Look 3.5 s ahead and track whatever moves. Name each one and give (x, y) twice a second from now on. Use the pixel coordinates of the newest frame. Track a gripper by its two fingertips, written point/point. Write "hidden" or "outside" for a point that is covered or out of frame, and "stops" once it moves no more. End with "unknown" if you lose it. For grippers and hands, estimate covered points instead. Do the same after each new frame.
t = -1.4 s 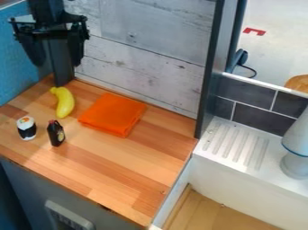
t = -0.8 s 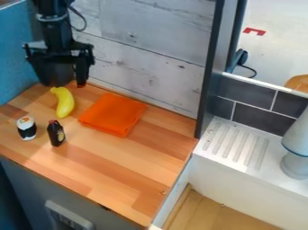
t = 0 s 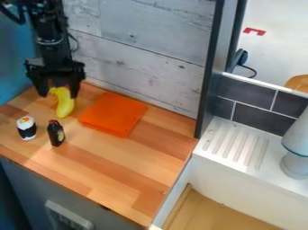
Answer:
yellow toy banana: (64, 101) (66, 101) (68, 100) (68, 97) (81, 86) (119, 94) (151, 130) (161, 146)
black robot gripper: (43, 97)/(74, 98) (49, 101)/(76, 102) (55, 106)/(78, 107) (59, 107)/(80, 107) (70, 96)/(92, 97) (108, 104)/(130, 108) (138, 139)/(159, 146) (146, 151)/(170, 164)

